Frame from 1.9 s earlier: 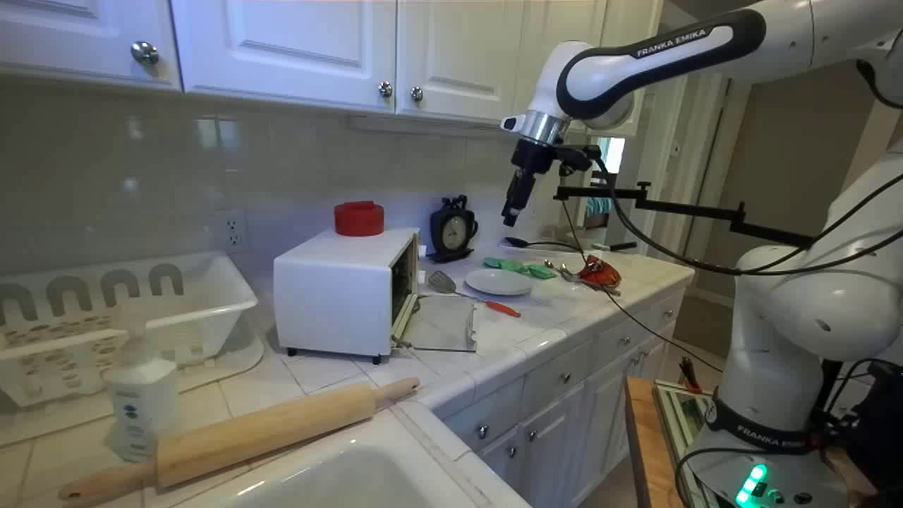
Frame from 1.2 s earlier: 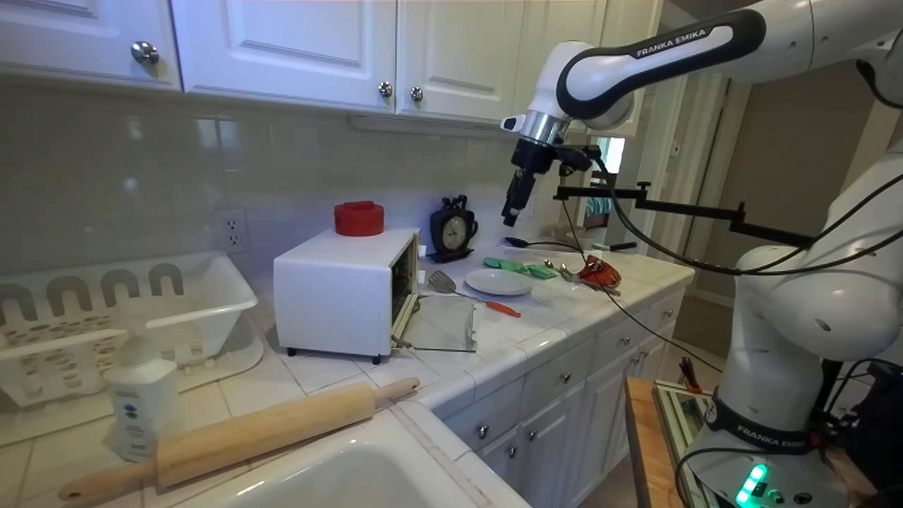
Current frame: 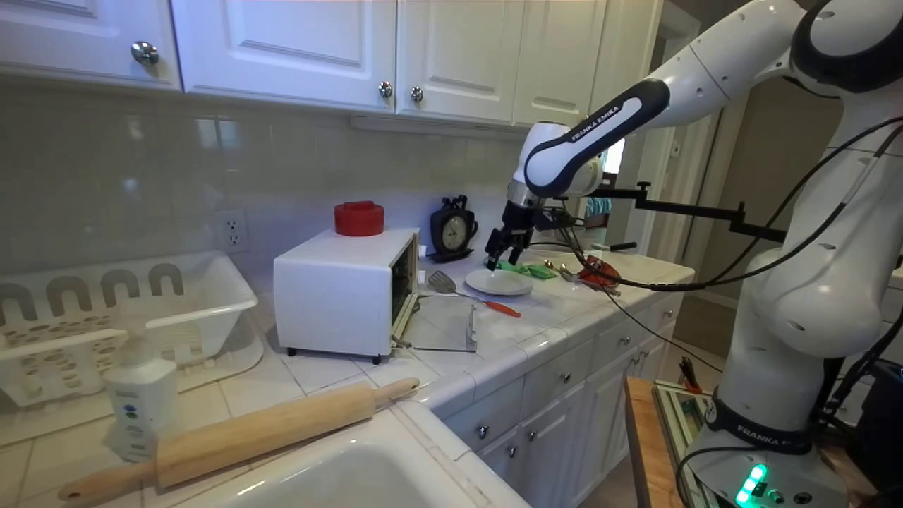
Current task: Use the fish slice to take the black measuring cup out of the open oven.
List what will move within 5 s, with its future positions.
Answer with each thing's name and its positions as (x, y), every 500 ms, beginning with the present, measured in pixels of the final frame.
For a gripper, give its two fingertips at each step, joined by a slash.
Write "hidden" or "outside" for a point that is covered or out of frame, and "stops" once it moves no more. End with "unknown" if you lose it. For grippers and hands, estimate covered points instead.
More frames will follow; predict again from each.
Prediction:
orange-handled fish slice: (471, 296) (471, 296) (471, 296) (471, 296) (470, 296) (472, 295) (481, 286) (515, 272) (521, 271) (494, 275) (467, 279)
gripper: (511, 263)/(491, 269) (518, 273)/(498, 280) (517, 286)/(497, 293) (515, 299)/(499, 308) (508, 307)/(500, 312) (504, 309)/(500, 311) (520, 297)/(518, 300) (561, 278)/(560, 280) (578, 266)/(579, 268) (562, 257)/(564, 259) (531, 267)/(532, 268)

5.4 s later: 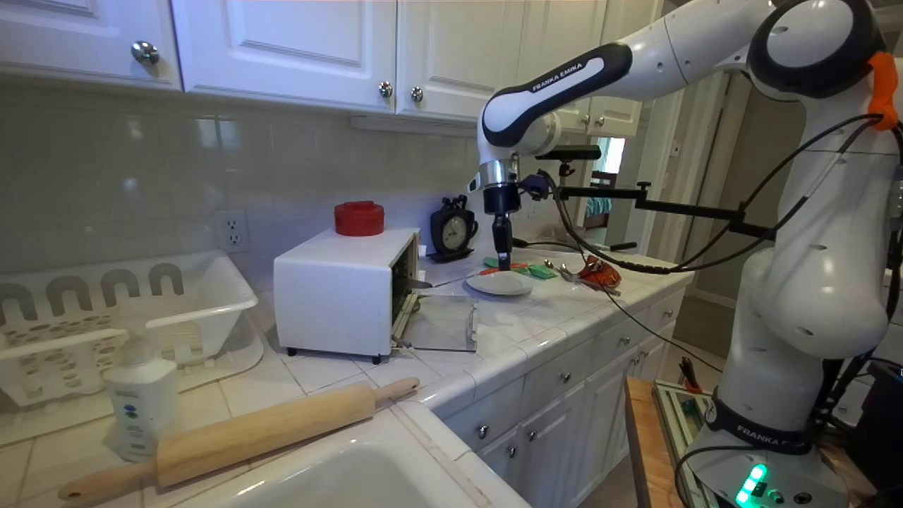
orange-handled fish slice: (446, 282) (442, 284) (438, 286) (435, 288) (431, 288) (428, 288) (426, 288) (422, 289) (409, 288) (399, 287) (388, 287)
gripper: (507, 270)/(506, 270) (492, 276)/(490, 276) (487, 278)/(484, 278) (484, 278)/(481, 278) (482, 274)/(479, 274) (475, 277)/(472, 277) (474, 277)/(471, 277) (471, 280)/(468, 281) (457, 279)/(455, 280) (449, 277)/(446, 277) (438, 278)/(435, 279)

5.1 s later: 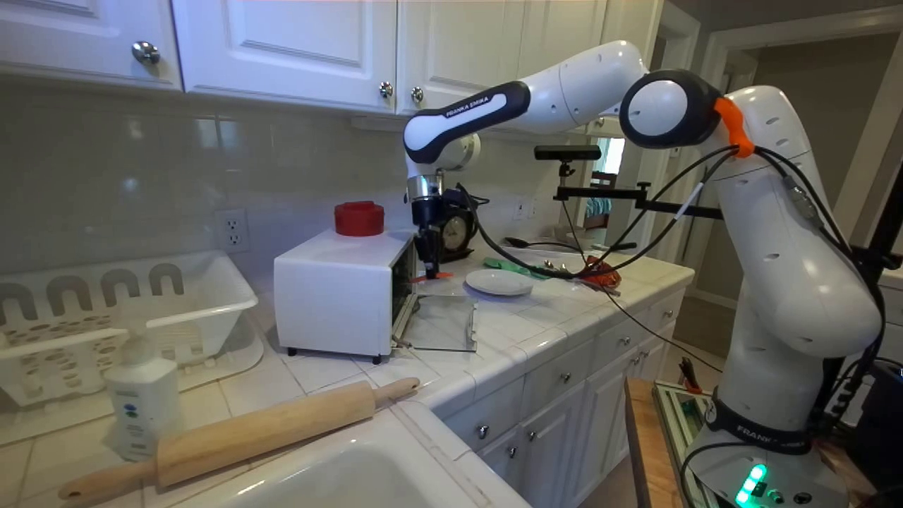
orange-handled fish slice: (385, 286) (381, 286) (377, 285) (377, 284) (385, 283) (393, 281) (409, 284) (421, 285) (435, 286) (458, 284) (477, 279)
black measuring cup: hidden hidden hidden hidden hidden hidden hidden (389, 279) (400, 281) (419, 276) (439, 269)
gripper: (436, 278)/(433, 279) (429, 278)/(426, 278) (423, 278)/(420, 278) (423, 278)/(420, 278) (429, 273)/(426, 273) (442, 274)/(439, 275) (459, 276)/(457, 277) (469, 277)/(467, 278) (484, 279)/(482, 279) (505, 278)/(503, 278) (527, 276)/(524, 276)

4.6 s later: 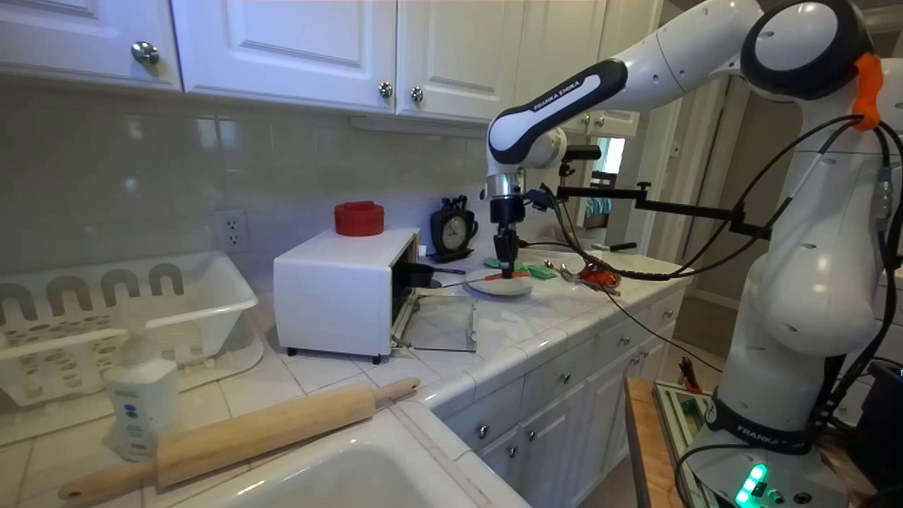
orange-handled fish slice: (463, 284) (480, 278) (489, 274) (497, 269) (501, 284) (511, 282) (517, 277) (522, 270) (527, 263) (526, 260) (547, 267)
black measuring cup: (423, 275) (443, 267) (455, 262) (466, 258) (483, 274) (500, 273) (506, 272) stops
gripper: (510, 277)/(508, 278) (529, 275)/(527, 275) (536, 271)/(533, 270) (529, 271)/(525, 271) (534, 287)/(528, 286) (542, 291)/(536, 290) (551, 292)/(544, 292) (558, 285)/(551, 286) (555, 276)/(549, 277) (554, 274)/(547, 275) (564, 282)/(558, 282)

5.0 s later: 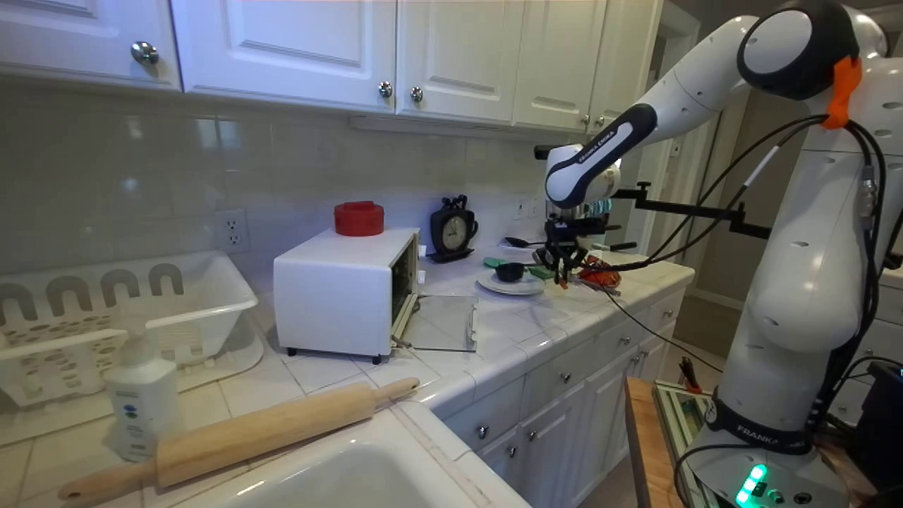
orange-handled fish slice: (547, 267) (558, 273) (542, 268) (520, 266) (495, 268) (471, 269) (467, 276) (462, 283) (462, 292) stops
gripper: (564, 282)/(558, 282) (575, 290)/(568, 290) (558, 283)/(552, 283) (548, 276)/(542, 276) (518, 274)/(514, 275) (499, 287)/(496, 289) (505, 289)/(502, 290) (501, 295)/(498, 297) (497, 297)/(493, 300) (498, 287)/(486, 292) (506, 269)/(490, 275)

